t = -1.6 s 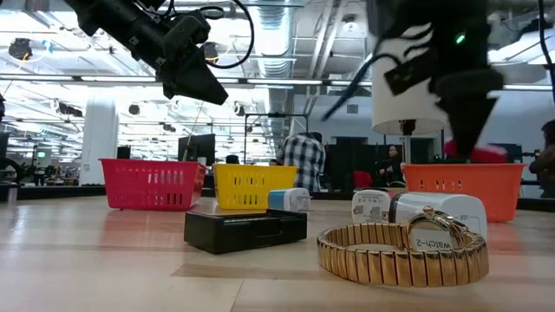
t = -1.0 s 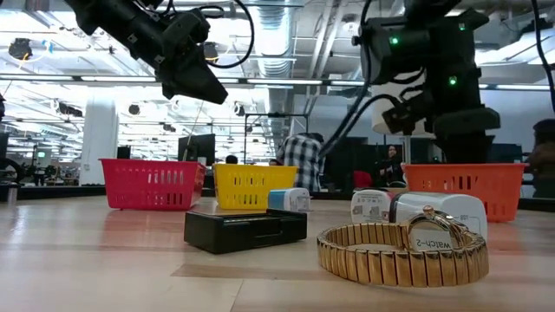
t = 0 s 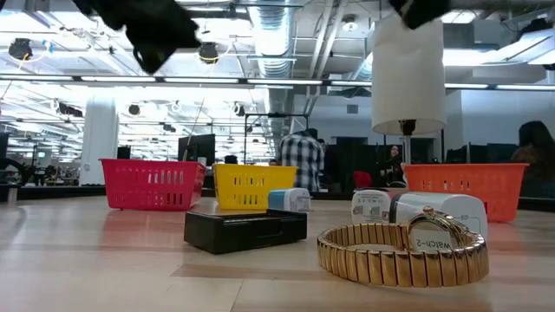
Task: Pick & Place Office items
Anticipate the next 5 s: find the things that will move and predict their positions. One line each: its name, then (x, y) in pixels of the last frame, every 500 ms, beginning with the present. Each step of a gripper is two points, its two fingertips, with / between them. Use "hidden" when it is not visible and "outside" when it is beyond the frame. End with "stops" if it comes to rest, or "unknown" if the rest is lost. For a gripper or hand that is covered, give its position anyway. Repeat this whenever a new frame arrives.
green item with translucent cap: hidden hidden hidden hidden hidden hidden hidden (19, 121) (134, 122) (167, 156) hidden
robot's left gripper: (202, 45)/(198, 32) (154, 4)/outside outside outside outside outside outside (48, 138)/(47, 138) (197, 102)/(197, 102) (178, 152)/(179, 152) (181, 149)/(182, 151)
robot's right gripper: outside/(409, 22) (422, 46)/(392, 67) (397, 61)/(375, 78) (375, 77)/(361, 90) (369, 83)/(357, 95) (372, 82)/(359, 94) (372, 82)/(359, 94) (372, 82)/(359, 94) (372, 82)/(359, 94) (371, 80)/(359, 93) (366, 93)/(355, 107)

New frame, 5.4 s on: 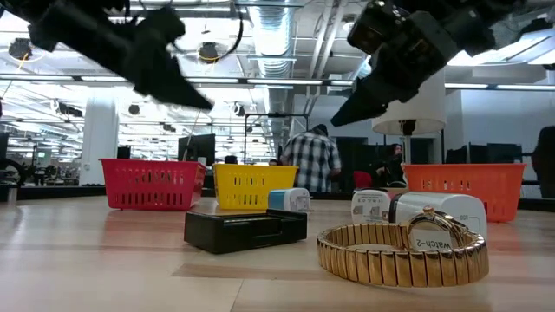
blue and white charger: (289, 202) (289, 202) (289, 202) (289, 202) (289, 202) (290, 202) (291, 201) (295, 198) (293, 175) (274, 128) hidden
robot's left gripper: (211, 109)/(212, 108) (270, 73)/(265, 64) (294, 137)/(285, 130) (300, 171)/(286, 173) (303, 179)/(282, 185) (290, 193)/(268, 201) (302, 215)/(279, 226) (299, 200)/(287, 205) (304, 157)/(296, 160) (274, 106)/(275, 106) (256, 158)/(258, 161)
robot's right gripper: (339, 112)/(331, 122) (380, 93)/(367, 104) (399, 86)/(387, 96) (388, 56)/(378, 69) (386, 65)/(376, 76) stops

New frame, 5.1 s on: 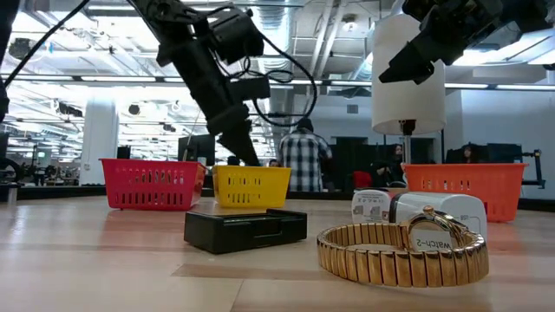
black rectangular case: (245, 231) (245, 231) (245, 231) (245, 231) (245, 231) (245, 231) (245, 231) (245, 231) (245, 231) (252, 229) (260, 227)
robot's left gripper: (255, 164)/(256, 167) (246, 170)/(246, 174) (247, 161)/(248, 166) (254, 88)/(254, 86) (251, 64)/(253, 56) (262, 51)/(264, 35) (287, 89)/(287, 63) (273, 165)/(286, 141) (259, 186)/(280, 168) (249, 209)/(264, 201) (252, 229)/(263, 246)

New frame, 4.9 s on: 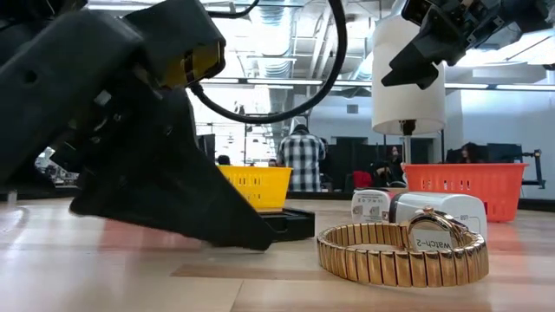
black rectangular case: (259, 227) (261, 227) (270, 171) (281, 102) (285, 75) (288, 72) (292, 67) (297, 61) stops
robot's left gripper: (251, 234)/(265, 250) (254, 229)/(258, 243) (260, 161)/(264, 163) (282, 68)/(289, 62) (280, 81)/(286, 78) (283, 76)/(289, 74) (286, 71)/(292, 69) (293, 64)/(299, 60) stops
robot's right gripper: (389, 68)/(381, 83) (389, 68)/(381, 83) (389, 67)/(381, 83) (370, 108)/(365, 118) (353, 25)/(336, 34) (314, 48)/(305, 57) (306, 47)/(299, 56) (302, 52)/(297, 61) (303, 50)/(298, 60) (301, 38)/(296, 50) (305, 45)/(299, 56)

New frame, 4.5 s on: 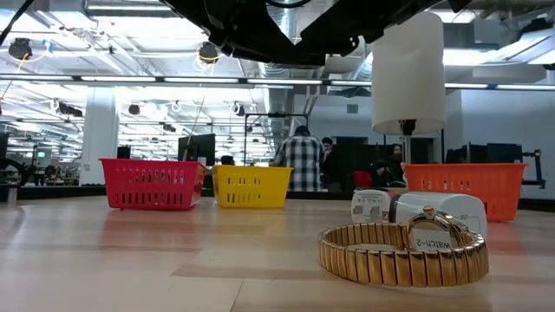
black rectangular case: (298, 59) (300, 58) (301, 57) (303, 56) (341, 81) (387, 112) (432, 142) (458, 160) hidden hidden hidden
robot's left gripper: (294, 64)/(299, 60) (294, 63)/(299, 59) (295, 60)/(301, 56) (296, 58)/(303, 54) (297, 57)/(304, 52) (296, 58)/(305, 51) (296, 58)/(304, 51) (296, 58)/(304, 51) (295, 55)/(303, 47) (288, 39)/(296, 17) (325, 68)/(333, 31)
robot's right gripper: (301, 38)/(296, 50) (305, 45)/(299, 56) (308, 51)/(302, 61) (307, 54)/(302, 65) (308, 55)/(303, 64) (366, 98)/(358, 105) (476, 136)/(463, 143) (474, 174)/(458, 176) (463, 138)/(445, 145) (426, 82)/(409, 98) (417, 21)/(394, 47)

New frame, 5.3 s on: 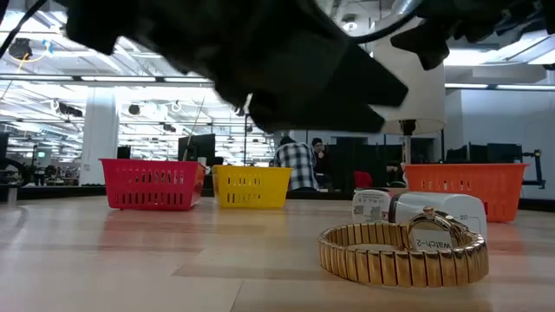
gold wristwatch: (403, 250) (403, 250) (411, 251) (414, 247) (315, 237) (290, 234) (277, 190) (260, 136) (250, 103) hidden hidden
robot's left gripper: (381, 118)/(400, 91) (352, 198)/(363, 195) (362, 234)/(375, 238) (373, 244)/(376, 248) (296, 182)/(293, 183) (289, 194)/(279, 195) (286, 245)/(279, 251) (286, 176)/(286, 176) (233, 96)/(233, 96) (178, 147)/(178, 147) (164, 167)/(166, 168)
robot's right gripper: (415, 12)/(392, 41) (416, 14)/(393, 42) (416, 14)/(392, 42) (417, 19)/(394, 46) (417, 19)/(393, 44) (417, 19)/(393, 44) (417, 19)/(393, 44) (417, 20)/(393, 45) (417, 19)/(393, 44) (412, 31)/(389, 54) (391, 25)/(370, 48)

